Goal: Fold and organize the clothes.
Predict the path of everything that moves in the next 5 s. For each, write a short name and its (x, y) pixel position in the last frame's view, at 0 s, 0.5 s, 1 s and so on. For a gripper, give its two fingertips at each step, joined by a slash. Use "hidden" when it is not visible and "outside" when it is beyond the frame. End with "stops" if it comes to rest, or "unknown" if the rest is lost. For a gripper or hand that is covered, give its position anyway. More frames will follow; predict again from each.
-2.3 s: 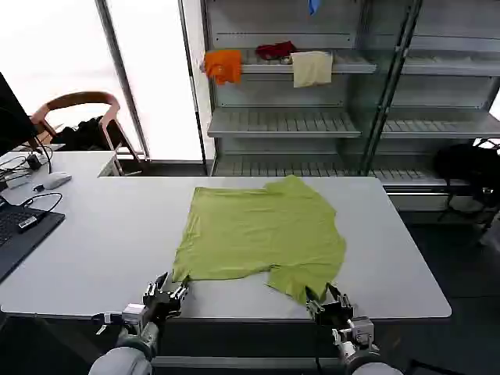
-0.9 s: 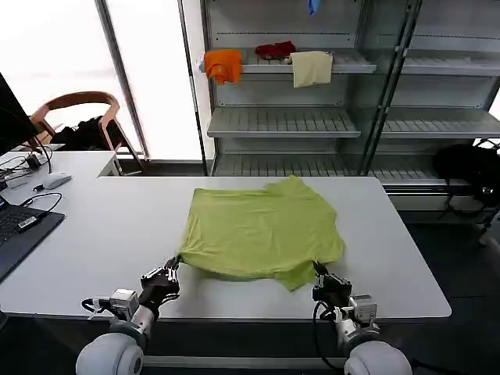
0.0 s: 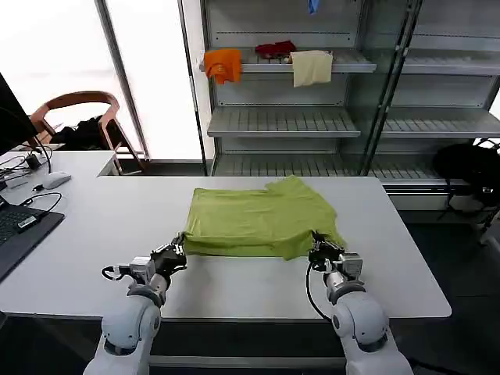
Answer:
green T-shirt: (265, 222) (264, 220) (263, 219) (263, 219) (264, 219) (266, 220) (265, 222) (253, 235) (240, 253) (237, 260) (235, 260)
robot's left gripper: (182, 233)/(182, 233) (180, 229)/(183, 229) (168, 224)/(194, 226) (167, 232)/(193, 234) (170, 240)/(196, 242) (187, 246)/(187, 246) (190, 245)/(190, 245) (169, 256)/(169, 256) (129, 283)/(159, 281) (121, 279)/(153, 275) (141, 239)/(169, 239)
robot's right gripper: (313, 225)/(313, 225) (300, 218)/(325, 217) (306, 209)/(331, 208) (321, 225)/(346, 223) (334, 238)/(341, 238) (338, 243)/(338, 243) (336, 245)/(336, 245) (327, 258)/(327, 258) (304, 282)/(331, 278) (305, 265)/(335, 261) (285, 227)/(311, 220)

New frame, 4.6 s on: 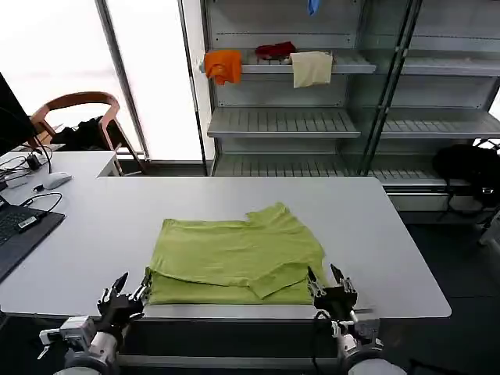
green T-shirt: (237, 260) (235, 260) (234, 260) (234, 260) (234, 260) (234, 259) (234, 257) (234, 259) (234, 270) (234, 274) (235, 274)
robot's left gripper: (123, 272)/(154, 269) (145, 232)/(172, 233) (157, 218)/(181, 220) (155, 214)/(178, 216) (157, 219)/(174, 220) (170, 222)/(170, 222) (167, 215)/(167, 215) (166, 221)/(166, 221) (164, 240)/(164, 240) (168, 250)/(168, 250) (165, 253)/(165, 253)
robot's right gripper: (302, 256)/(332, 252) (281, 222)/(307, 216) (274, 212)/(296, 208) (270, 210)/(292, 207) (270, 213)/(287, 210) (276, 214)/(276, 214) (279, 210)/(279, 210) (286, 213)/(286, 213) (287, 234)/(287, 234) (291, 247)/(291, 247) (289, 257)/(314, 249)

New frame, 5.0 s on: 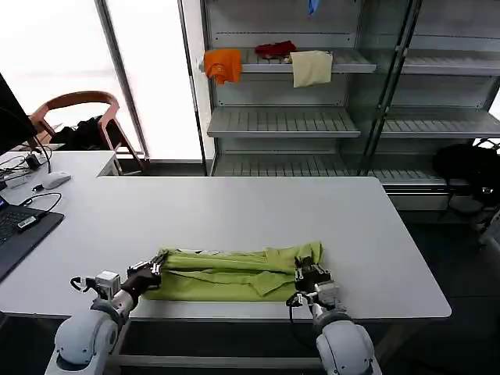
green T-shirt: (235, 274) (235, 274) (237, 274) (238, 274) (239, 274) (223, 272) (175, 265) (148, 260) (173, 264) (180, 266) (183, 268)
robot's left gripper: (165, 253)/(165, 253) (149, 250)/(175, 253) (144, 255)/(170, 254) (160, 264)/(161, 264) (161, 264)/(161, 264) (156, 260)/(156, 260) (100, 236)/(100, 236) (83, 220)/(83, 220) (158, 224)/(158, 224) (200, 241)/(200, 241) (206, 250)/(232, 258)
robot's right gripper: (289, 257)/(314, 249) (294, 247)/(321, 241) (299, 213)/(328, 209) (304, 206)/(332, 204) (305, 205)/(333, 203) (309, 205)/(337, 204) (313, 211)/(340, 210) (313, 214)/(340, 214) (313, 215)/(340, 215) (309, 214)/(337, 213) (308, 217)/(335, 216)

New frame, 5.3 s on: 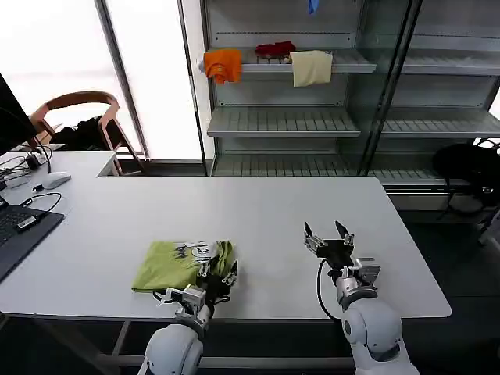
green T-shirt: (183, 268) (183, 268) (183, 268) (183, 268) (183, 268) (186, 268) (179, 265) (139, 254) (99, 245) (100, 246) (144, 255)
robot's left gripper: (213, 254)/(239, 261) (220, 257)/(246, 263) (163, 232)/(191, 233) (132, 242)/(158, 241) (134, 255)/(157, 253) (153, 259)/(154, 259) (151, 256)/(151, 256) (112, 236)/(112, 236) (55, 206)/(56, 206) (108, 226)/(109, 226) (186, 241)/(192, 244)
robot's right gripper: (307, 219)/(333, 218) (307, 220)/(334, 219) (306, 219)/(333, 218) (308, 220)/(335, 219) (306, 221)/(333, 220) (307, 220)/(334, 219) (308, 219)/(335, 218) (310, 219)/(337, 218) (312, 223)/(339, 223) (315, 227)/(341, 227) (319, 229)/(345, 229)

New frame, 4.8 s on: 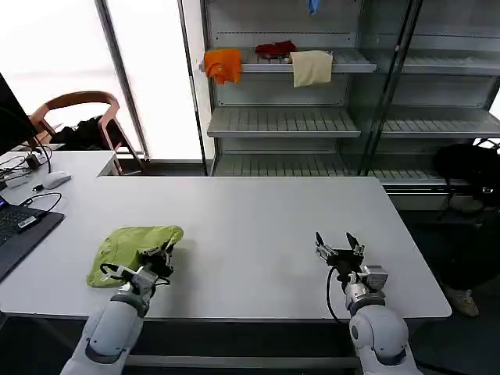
green T-shirt: (133, 255) (160, 255) (160, 255) (160, 255) (160, 255) (160, 255) (163, 254) (180, 253) (209, 254) (239, 255) (245, 255)
robot's left gripper: (164, 240)/(164, 240) (196, 240)/(219, 251) (206, 225)/(231, 233) (155, 216)/(183, 218) (131, 223)/(159, 222) (125, 228)/(154, 226) (127, 230)/(155, 229) (128, 231)/(157, 229) (131, 230)/(159, 229) (131, 234)/(160, 233) (134, 235)/(162, 234)
robot's right gripper: (318, 229)/(344, 229) (312, 226)/(339, 225) (281, 228)/(307, 226) (220, 239)/(245, 239) (196, 258)/(220, 256) (201, 259)/(201, 259) (198, 251)/(198, 251) (213, 236)/(213, 236) (256, 236)/(256, 236) (274, 247)/(274, 247) (282, 248)/(282, 248)

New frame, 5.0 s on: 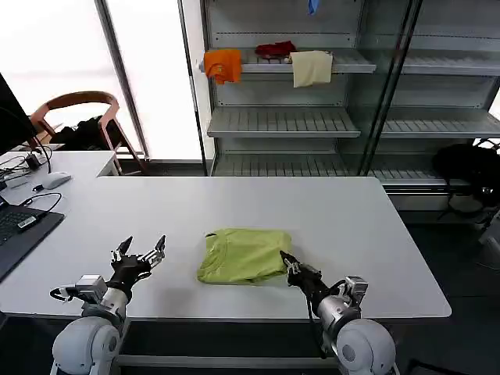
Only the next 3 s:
green T-shirt: (245, 255) (252, 256) (263, 258) stops
robot's left gripper: (134, 235)/(162, 234) (134, 236)/(161, 234) (135, 239)/(162, 237) (142, 238)/(169, 237) (146, 227)/(174, 226) (144, 225)/(171, 225) (142, 228)/(170, 227)
robot's right gripper: (282, 248)/(282, 248) (289, 250)/(289, 250) (305, 253)/(305, 253) (294, 252)/(318, 250) (331, 237)/(359, 230) (355, 232)/(384, 225) (364, 234)/(393, 227)

